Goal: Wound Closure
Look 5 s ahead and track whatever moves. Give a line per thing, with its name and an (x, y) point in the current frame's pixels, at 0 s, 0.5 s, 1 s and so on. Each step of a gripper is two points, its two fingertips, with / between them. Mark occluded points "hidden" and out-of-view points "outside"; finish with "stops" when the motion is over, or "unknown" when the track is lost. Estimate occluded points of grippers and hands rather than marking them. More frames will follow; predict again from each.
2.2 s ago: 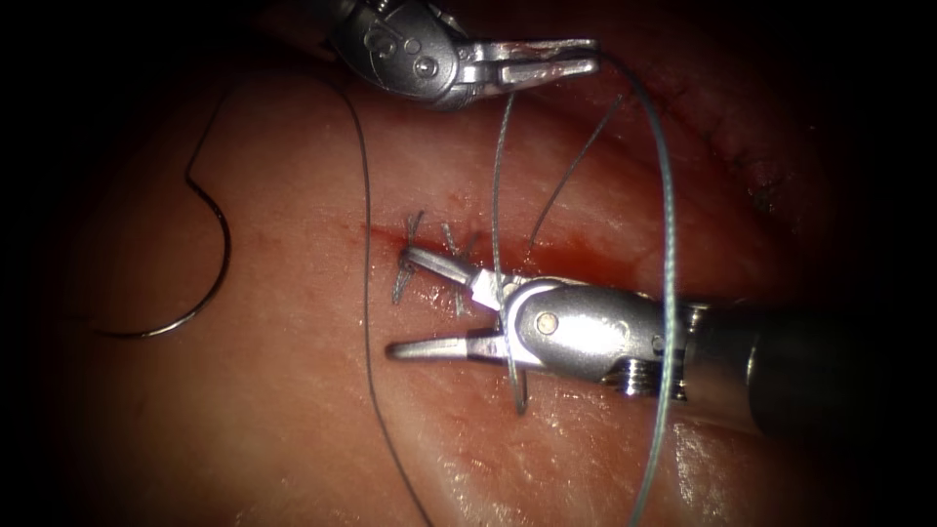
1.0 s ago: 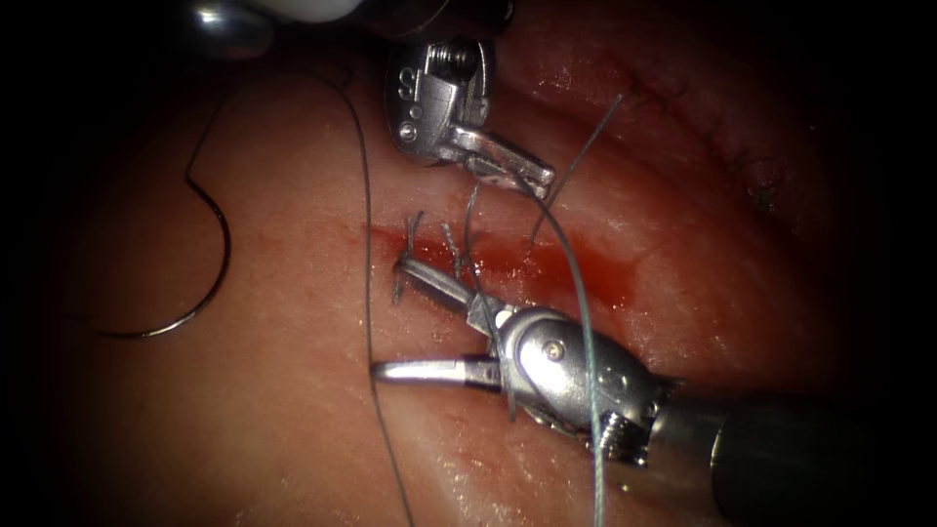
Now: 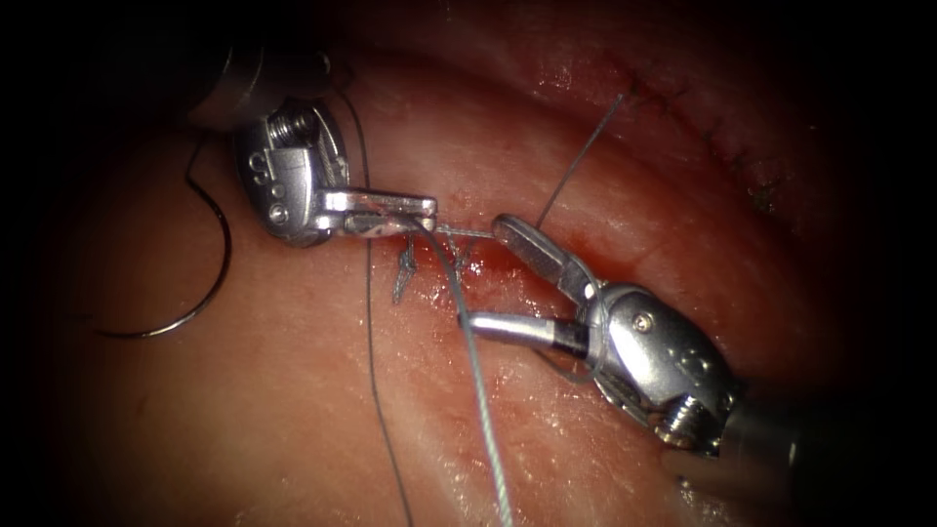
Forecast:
grey-blue suture thread: (425, 313) (427, 322) (438, 328) (442, 328) (451, 322) (473, 316) (474, 315) (480, 315) (476, 316) (464, 316) (451, 315)
left gripper: (436, 205)/(435, 225) (449, 318)/(449, 338) (509, 369)/(508, 391) (545, 353)/(543, 376) (567, 306)/(561, 331) (575, 181)/(575, 203) (562, 167)/(561, 186) (550, 160)/(550, 178) (541, 177)/(541, 194) (516, 204)/(515, 221) (487, 232)/(486, 250)
right gripper: (495, 222)/(461, 321) (515, 193)/(476, 290) (499, 177)/(451, 266) (468, 193)/(419, 280) (449, 211)/(407, 300) (445, 252)/(407, 343) (443, 257)/(409, 354) (471, 246)/(439, 345) (490, 257)/(459, 354) (490, 252)/(460, 350) (485, 241)/(457, 341)

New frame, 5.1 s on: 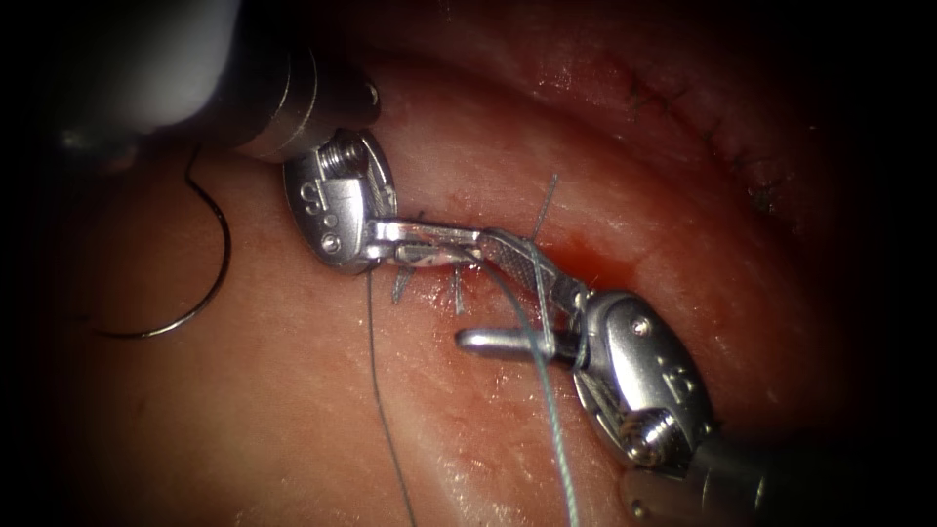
grey-blue suture thread: (448, 315) (448, 317) (448, 320) (452, 322) (462, 326) (466, 326) (469, 326) (469, 326) (470, 325) (478, 311) (490, 284)
left gripper: (482, 237)/(480, 256) (500, 258)/(496, 276) (502, 283)/(498, 301) (514, 304)/(511, 322) (552, 311)/(548, 329) (566, 315)/(562, 334) (575, 320)/(571, 337) (571, 319)/(567, 338) (558, 302)/(555, 321) (548, 280)/(545, 300) outside
right gripper: (485, 239)/(457, 340) (512, 221)/(486, 317) (529, 213)/(504, 306) (545, 205)/(512, 293) (570, 205)/(523, 279) (561, 206)/(516, 266) (542, 208)/(503, 253) (526, 213)/(498, 243) (514, 231)/(501, 245) (520, 255)/(513, 264) (512, 289)/(504, 299)

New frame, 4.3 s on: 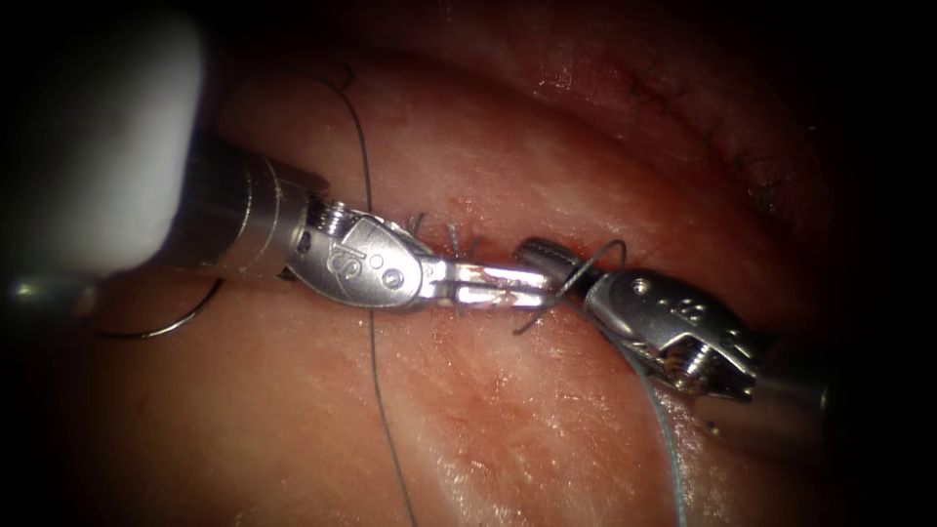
grey-blue suture thread: (473, 322) (485, 295) (497, 268) (509, 242) (509, 231) (509, 223) (504, 227) (499, 229) (505, 232) (508, 244) (517, 263)
right gripper: (523, 242)/(517, 250) (515, 275)/(508, 285) (507, 309)/(498, 320) (499, 343)/(489, 354) (494, 371)/(483, 384) (485, 398)/(473, 411) (464, 422)/(453, 434) (456, 448)/(437, 468) (470, 453)/(415, 521) (443, 352)/(386, 443) (430, 389)/(401, 437)

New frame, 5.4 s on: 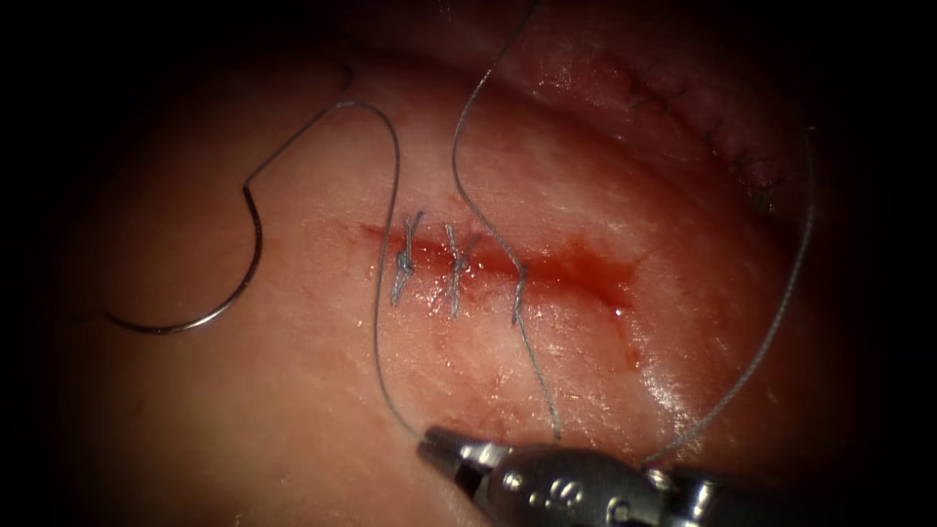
curved suture needle: (227, 293) (188, 330) (163, 356) stops
grey-blue suture thread: (526, 280) (538, 303) (529, 319) (505, 322) (505, 322) (507, 318) (512, 303) (512, 303) (516, 301) stops
left gripper: outside outside outside outside outside outside (596, 94)/(601, 114) (504, 145)/(510, 166) (490, 136)/(496, 154) (502, 132)/(507, 148) (523, 146)/(528, 163)
right gripper: (427, 433)/(420, 446) outside outside outside (609, 243)/(584, 348) (497, 150)/(461, 231) (451, 97)/(403, 160) (474, 52)/(435, 117) (499, 95)/(475, 166) (507, 150)/(499, 225) (492, 212)/(505, 283)

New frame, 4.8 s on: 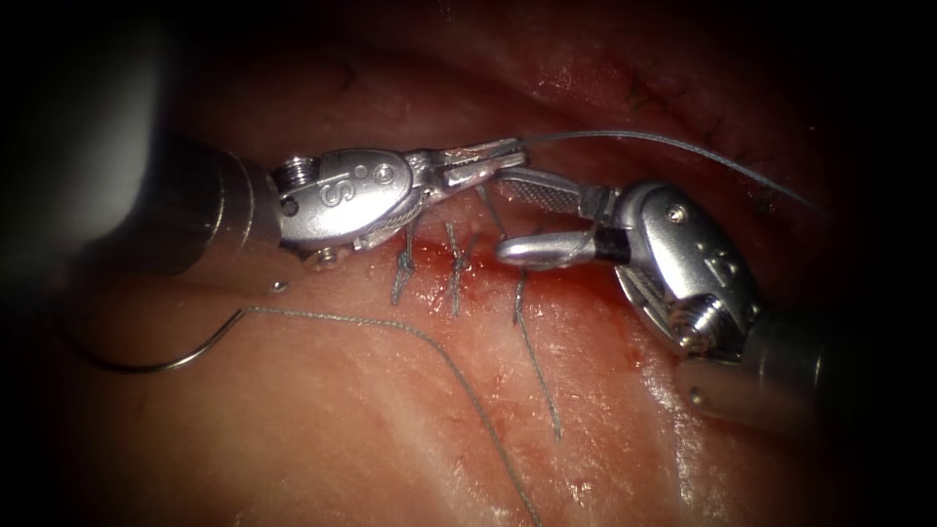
grey-blue suture thread: (520, 302) (521, 303) (525, 306) (525, 310) (523, 315) (520, 316) (520, 320) (522, 333) (526, 376) (521, 383) (517, 375)
left gripper: (520, 143)/(524, 160) (529, 149)/(534, 167) (538, 164)/(542, 182) (529, 170)/(533, 189) (527, 180)/(530, 198) (518, 181)/(521, 199) (488, 254)/(490, 271) (465, 350)/(466, 367) (445, 473)/(446, 491) outside outside
right gripper: (498, 179)/(498, 252) (483, 262)/(515, 329) (485, 327)/(549, 389) (510, 374)/(565, 417) (512, 398)/(560, 436) (493, 417)/(524, 441) (508, 371)/(525, 385) (518, 319)/(528, 328) (526, 276)/(534, 286) (533, 253)/(542, 264) (537, 236)/(546, 248)

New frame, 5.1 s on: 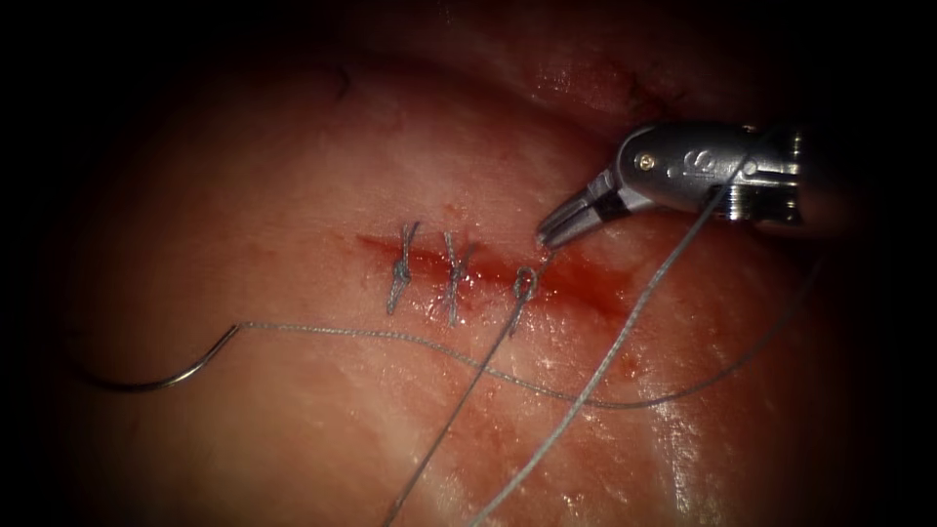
curved suture needle: (155, 379) (155, 375) (159, 372) (161, 365) (164, 359) (168, 353) stops
grey-blue suture thread: (517, 373) (507, 359) (505, 349) (511, 340) (523, 339) (537, 341) (520, 300) (505, 296) (511, 294) (516, 293) (518, 293)
left gripper: outside outside outside outside outside (466, 485)/(467, 517) (492, 249)/(492, 285) (556, 62)/(556, 88) (590, 50)/(590, 73) (608, 51)/(608, 71) (569, 102)/(568, 120)
right gripper: (537, 233)/(546, 244) (515, 221)/(523, 233) (518, 203)/(525, 213) (543, 160)/(557, 229) (554, 154)/(550, 243) (524, 155)/(486, 252) (438, 174)/(403, 275) (448, 203)/(411, 302) (413, 199)/(374, 297) (402, 193)/(359, 291) (489, 180)/(431, 276)

